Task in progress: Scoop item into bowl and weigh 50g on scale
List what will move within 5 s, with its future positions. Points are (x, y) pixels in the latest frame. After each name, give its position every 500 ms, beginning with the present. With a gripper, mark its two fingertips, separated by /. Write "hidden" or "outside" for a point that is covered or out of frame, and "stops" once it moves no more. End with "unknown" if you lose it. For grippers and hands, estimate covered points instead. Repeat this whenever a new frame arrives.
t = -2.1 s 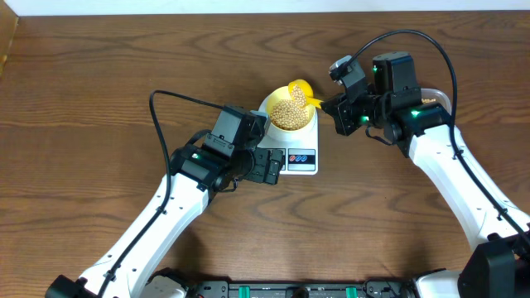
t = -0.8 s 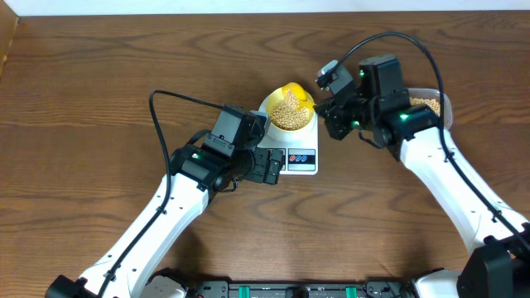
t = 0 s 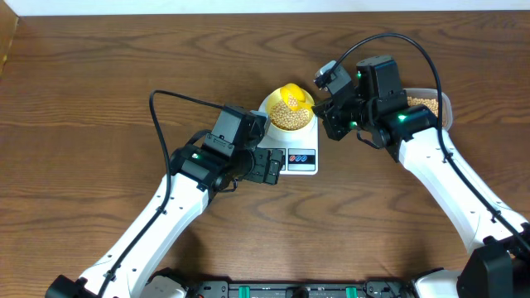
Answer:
robot's right gripper: (316, 109)/(316, 109) (315, 109)/(315, 109) (322, 99)/(322, 99) (322, 97)/(322, 97) (324, 98)/(324, 98) (314, 104)/(314, 104) (316, 108)/(316, 108) stops

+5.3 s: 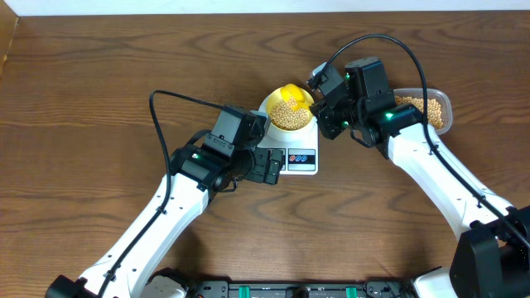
yellow scoop: (296, 99) (296, 99) (296, 99) (296, 99) (296, 100) (295, 101) (294, 101) (294, 100) (295, 102) (294, 107) (288, 110)
robot's right gripper: (314, 108)/(314, 108) (313, 109)/(313, 109) (313, 109)/(313, 109) (314, 109)/(314, 109) (310, 112)/(310, 112) (311, 112)/(311, 112) (310, 111)/(310, 111) (310, 111)/(310, 111) (313, 109)/(313, 109) (306, 120)/(306, 120) (301, 123)/(301, 123)

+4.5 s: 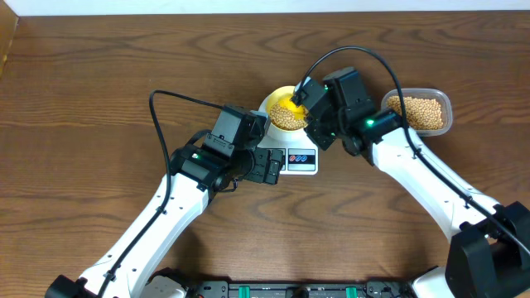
yellow scoop: (294, 107) (288, 110) (286, 112) (301, 101) (310, 86) (352, 72) (417, 86) (446, 106) hidden hidden (380, 64)
robot's right gripper: (307, 120)/(307, 120) (301, 123)/(301, 123) (299, 123)/(299, 123) (316, 109)/(316, 109) (310, 98)/(310, 98) (371, 81)/(371, 81) (436, 104)/(436, 104) (456, 117)/(456, 117) (435, 115)/(435, 115) (433, 115)/(433, 115) (397, 91)/(397, 91)

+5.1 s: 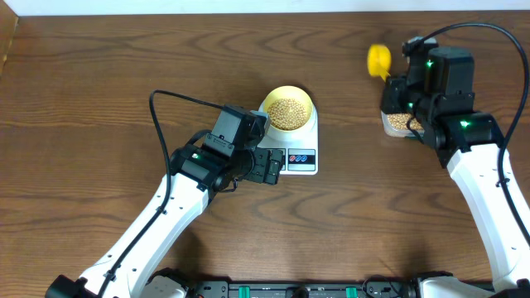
yellow scoop: (380, 64) (360, 30) (372, 16) (405, 10) (386, 9) (348, 25) (325, 58) (302, 91) (294, 99) (289, 100) (283, 104)
robot's right gripper: (387, 78)/(387, 78) (365, 52)/(365, 52) (387, 39)/(387, 39) (424, 35)/(424, 35) (400, 30)/(400, 30) (337, 61)/(337, 61) (316, 88)/(316, 88) (312, 101)/(312, 101) (311, 101)/(311, 101) (305, 107)/(305, 107) (297, 113)/(297, 113)

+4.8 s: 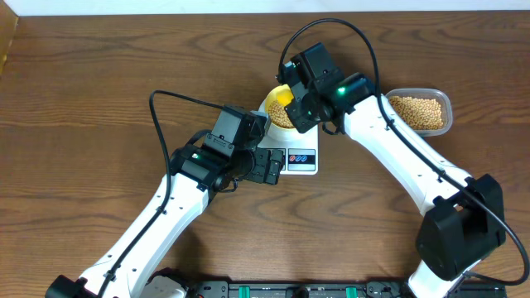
yellow scoop: (287, 100) (277, 111) (282, 107) (289, 101) (287, 104) (288, 104) (297, 91) (325, 71) (370, 46) (402, 71) (426, 82)
yellow bowl: (289, 108) (281, 113) (278, 113) (283, 110) stops
robot's right gripper: (299, 110)/(299, 110) (289, 119)/(289, 119) (297, 114)/(297, 114) (306, 109)/(306, 109) (299, 113)/(299, 113) (305, 107)/(305, 107) (318, 94)/(318, 94) (351, 71)/(351, 71) (400, 58)/(400, 58) (426, 81)/(426, 81) (447, 88)/(447, 88)

